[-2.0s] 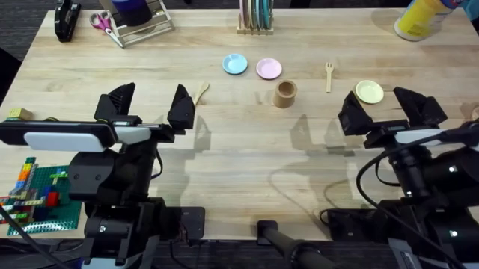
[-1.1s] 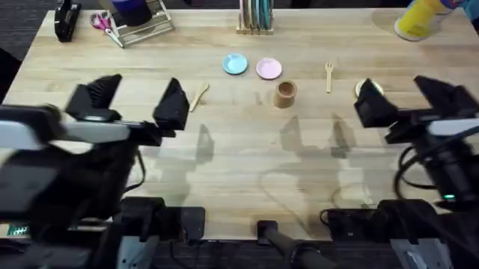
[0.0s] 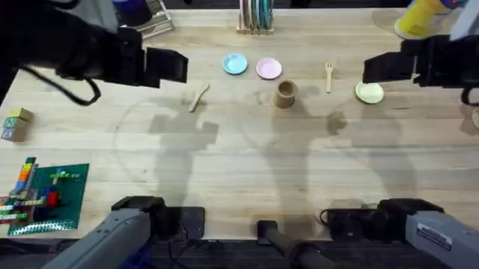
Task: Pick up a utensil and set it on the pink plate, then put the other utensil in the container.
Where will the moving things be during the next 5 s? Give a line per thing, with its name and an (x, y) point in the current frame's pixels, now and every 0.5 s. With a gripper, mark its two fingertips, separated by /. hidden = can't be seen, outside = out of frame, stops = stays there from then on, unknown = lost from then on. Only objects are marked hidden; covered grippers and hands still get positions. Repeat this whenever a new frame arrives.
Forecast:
small wooden utensil: (199, 97) (199, 97) (199, 97) (199, 97) (199, 97) (199, 97) (199, 96) (213, 49) (259, 41) (272, 62) (273, 66)
robot's left gripper: (128, 68)/(175, 73) (145, 69)/(186, 76) (164, 72)/(197, 81) (179, 83)/(208, 92) (184, 90)/(211, 100) (197, 95)/(198, 96) (198, 94)/(198, 94) (212, 48)/(212, 48) (260, 39)/(260, 39) (271, 61)/(271, 61) (273, 63)/(273, 63)
robot's right gripper: (369, 77)/(415, 77) (360, 79)/(403, 79) stops

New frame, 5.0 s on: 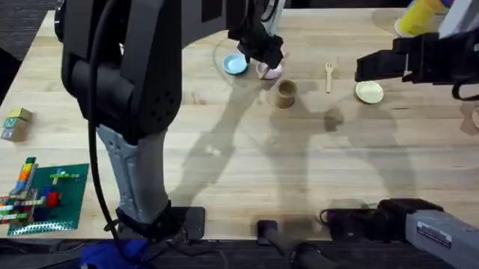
robot's left gripper: (273, 63)/(273, 63) (267, 62)/(278, 67) (258, 61)/(283, 72) (249, 38)/(277, 50) (217, 23)/(248, 37) (201, 67)/(217, 89) (199, 49)/(208, 83) stops
robot's right gripper: (360, 76)/(403, 76) (360, 76)/(403, 76) (360, 76)/(403, 76) (360, 76)/(403, 77) (360, 76)/(403, 77) (360, 71)/(403, 71) (366, 64)/(411, 68) (363, 63)/(406, 71) (347, 63)/(386, 70) (327, 66)/(360, 72) (318, 73)/(349, 78)

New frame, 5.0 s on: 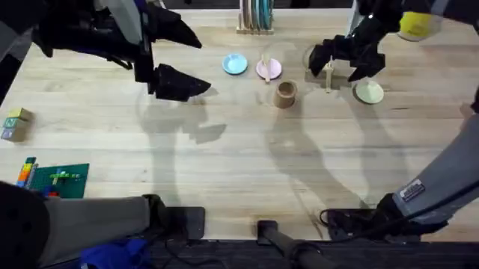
wooden fork: (329, 77) (329, 77) (331, 76) (330, 76) (331, 75) (347, 50) (350, 35) (333, 27) (315, 19) (308, 22) (308, 36)
robot's right gripper: (318, 73)/(349, 78) (315, 75)/(345, 80) (329, 74)/(331, 74) (330, 74)/(331, 74) (332, 72)/(332, 72) (346, 45)/(346, 45) (366, 25)/(366, 25) (363, 5)/(363, 5) (324, 11)/(324, 11) (308, 5)/(308, 5) (313, 33)/(313, 33)

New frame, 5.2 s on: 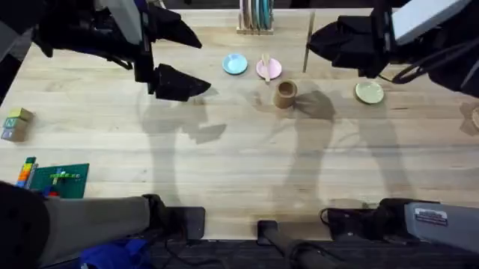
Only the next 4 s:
wooden fork: (308, 43) (300, 56) (291, 67) (286, 75) (282, 83) (278, 89) stops
robot's right gripper: (311, 40)/(311, 40) (302, 55)/(302, 55) (295, 64)/(295, 64) (287, 74)/(287, 74) (286, 79)/(286, 79) (283, 93)/(287, 69) (285, 86)/(290, 56) (297, 47)/(314, 32) (304, 95)/(329, 88)

